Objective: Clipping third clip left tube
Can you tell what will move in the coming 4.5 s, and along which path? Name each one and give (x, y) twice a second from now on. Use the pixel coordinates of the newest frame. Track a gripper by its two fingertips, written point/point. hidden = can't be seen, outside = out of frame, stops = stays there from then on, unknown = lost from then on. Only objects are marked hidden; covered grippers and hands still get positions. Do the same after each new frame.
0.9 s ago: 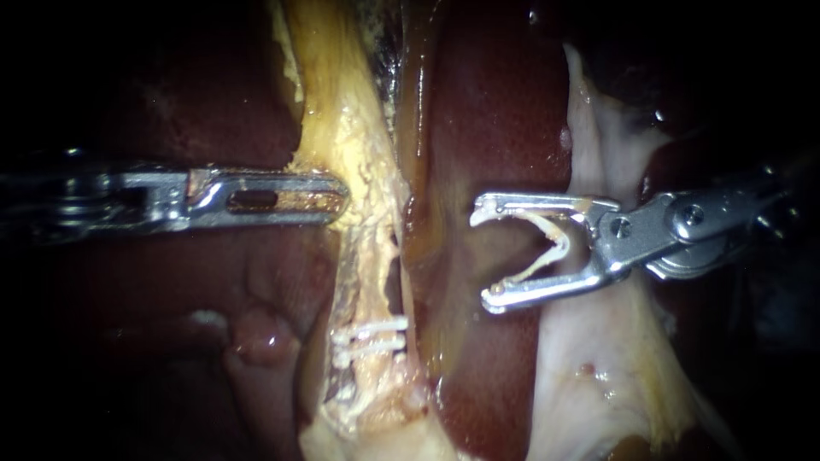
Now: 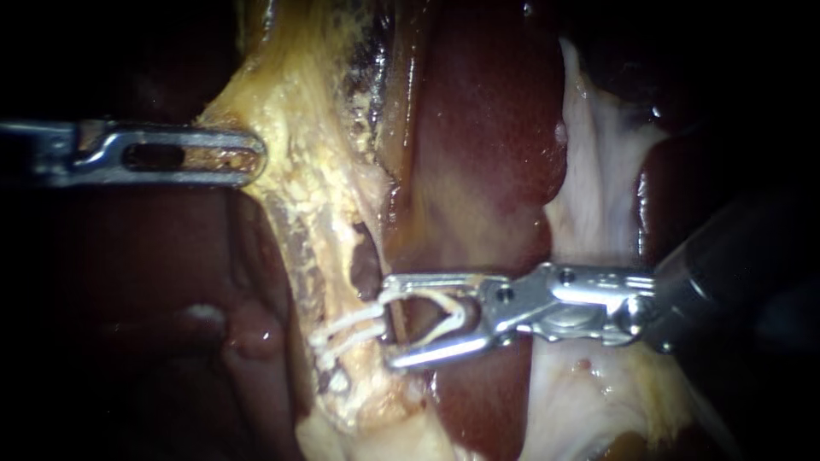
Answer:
white surgical clip: (428, 321) (396, 307) (381, 303) (363, 305) (346, 307) (324, 306) (303, 299) (287, 286) (301, 243) (299, 252)
right gripper: (386, 282)/(391, 364) (357, 274)/(360, 348) (343, 275)/(347, 351) (325, 278)/(327, 353) (307, 280)/(307, 356) (281, 288)/(289, 345) (256, 292)/(265, 330) (240, 287)/(243, 307) (258, 245)/(258, 252) (254, 259)/(252, 261)

